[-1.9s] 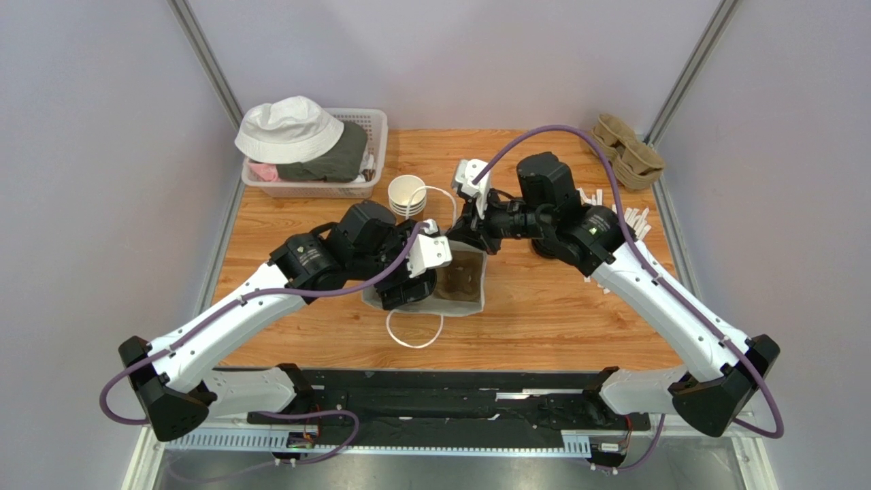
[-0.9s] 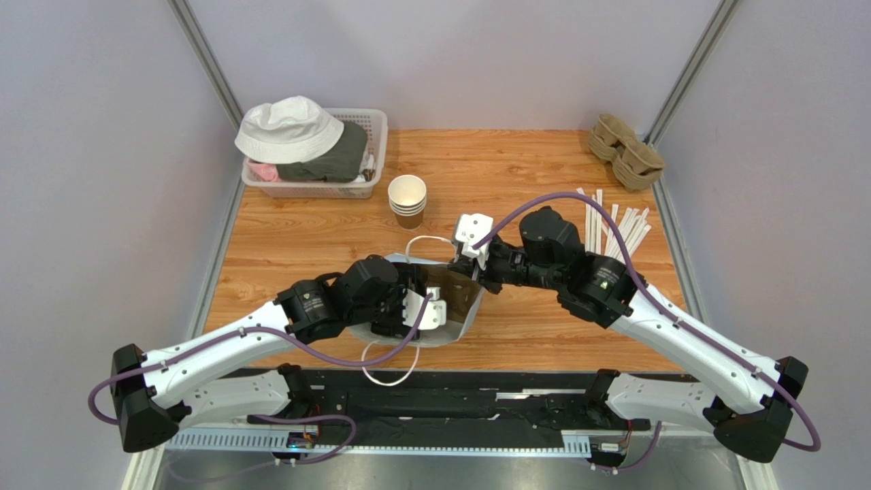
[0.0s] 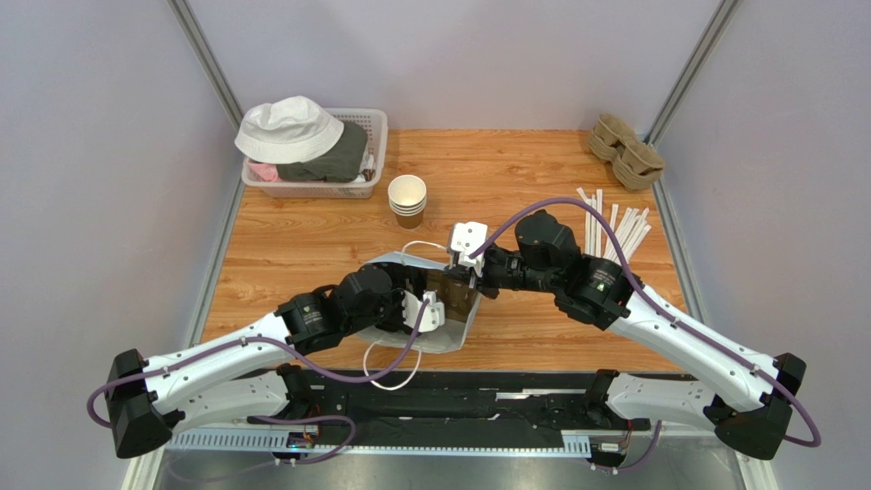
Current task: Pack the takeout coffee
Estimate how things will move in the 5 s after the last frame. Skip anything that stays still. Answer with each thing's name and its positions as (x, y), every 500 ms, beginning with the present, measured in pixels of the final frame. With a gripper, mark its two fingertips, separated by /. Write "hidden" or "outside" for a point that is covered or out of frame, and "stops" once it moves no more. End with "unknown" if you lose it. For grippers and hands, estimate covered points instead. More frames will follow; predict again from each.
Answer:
light blue paper bag: (416, 302) (416, 302) (418, 301) (418, 298) (414, 301) (410, 301) (412, 298) (419, 288) stops
robot's right gripper: (444, 273)/(444, 273) (442, 272)/(442, 271) (444, 268)/(444, 268) (445, 265)/(445, 265) (443, 266)/(443, 265) (441, 265)/(441, 265) (441, 265)/(441, 265) (440, 258)/(440, 258) (437, 263)/(440, 246) (445, 272)/(446, 263) (445, 242)/(445, 242)

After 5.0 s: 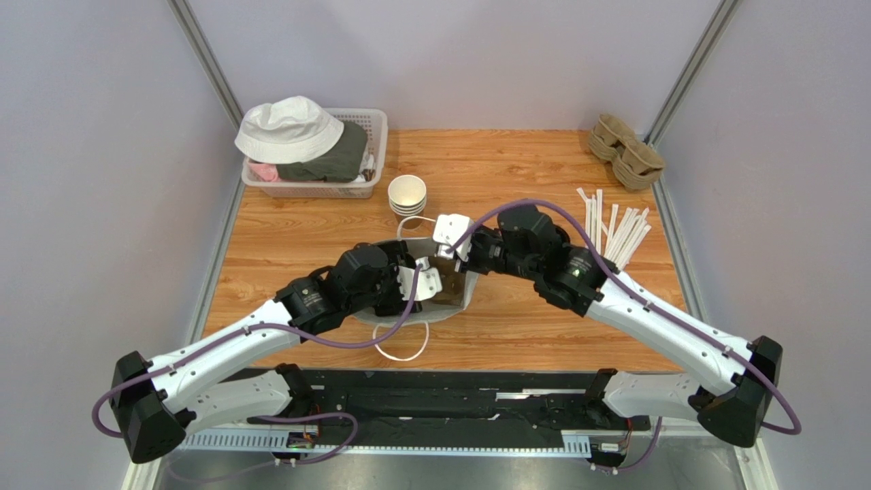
robot's left gripper: (395, 254)/(404, 290) (397, 255)/(410, 288) (392, 253)/(407, 285) (395, 259)/(411, 291) (403, 263)/(419, 294) (400, 266)/(416, 297) (399, 267)/(414, 299) (401, 262)/(415, 295) (405, 255)/(419, 289) (408, 242)/(426, 278) (405, 255)/(419, 286)
robot's right gripper: (446, 243)/(446, 243) (451, 256)/(451, 256) (450, 255)/(450, 255) (455, 256)/(455, 256) (463, 254)/(463, 254) stops

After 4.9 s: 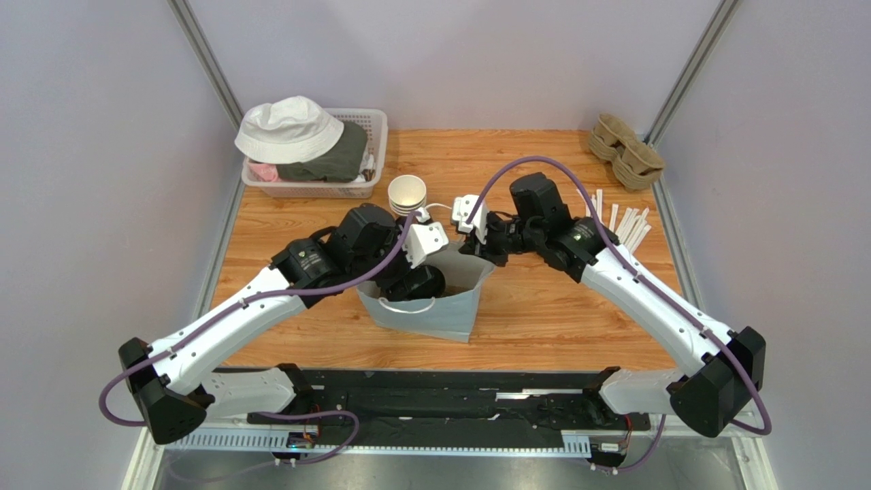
light blue paper bag: (425, 290) (450, 275) (460, 282) (457, 290) (459, 286) (461, 263) stops
brown cardboard cup carrier: (438, 295) (455, 282) (464, 288) (464, 289) (467, 291) hidden hidden hidden hidden hidden hidden
robot's left gripper: (406, 254)/(420, 284) (401, 229)/(422, 267) (396, 211)/(424, 248) (361, 208)/(396, 230) (366, 222)/(399, 241) (362, 223)/(395, 238) (356, 222)/(389, 236) (349, 211)/(383, 223) (337, 210)/(372, 222) stops
robot's right gripper: (461, 249)/(461, 249) (473, 247)/(473, 247) (474, 250)/(474, 250) (476, 252)/(476, 252) (478, 254)/(478, 254) (483, 237)/(487, 221) (502, 197)/(523, 168) (599, 190)/(616, 189) (602, 209)/(611, 209) (599, 217)/(606, 217) (602, 210)/(603, 210)

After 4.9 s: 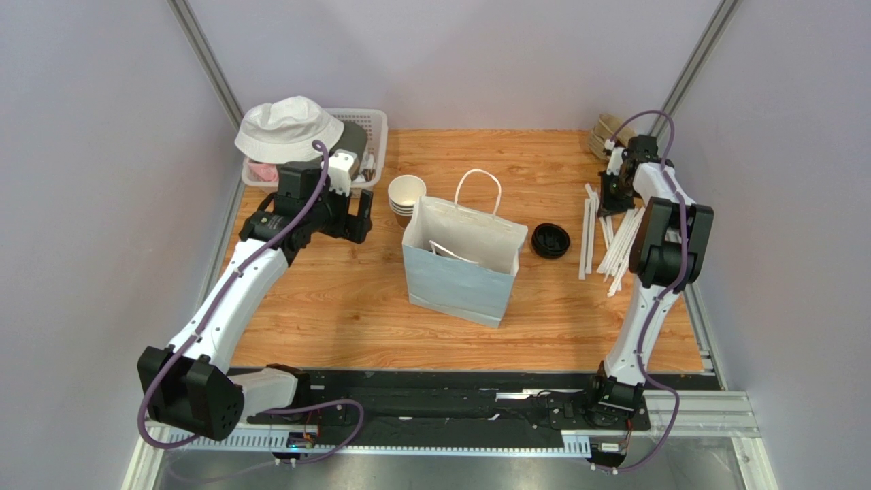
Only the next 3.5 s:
white wrapped straw: (607, 231) (608, 207) (596, 215) (517, 173) (473, 203) hidden hidden hidden
robot's left gripper: (335, 213)/(369, 225) (337, 214)/(371, 225) (336, 214)/(370, 227) (334, 207)/(368, 219) (328, 199)/(363, 211) (328, 213)/(363, 223) (325, 203)/(360, 212) (319, 257)/(352, 266)
robot's right gripper: (602, 215)/(602, 215) (610, 182)/(611, 182) (595, 210)/(596, 211) (541, 91)/(542, 91) (451, 202)/(451, 202) (457, 243)/(464, 218) (526, 185)/(562, 161) (561, 262)/(599, 254)

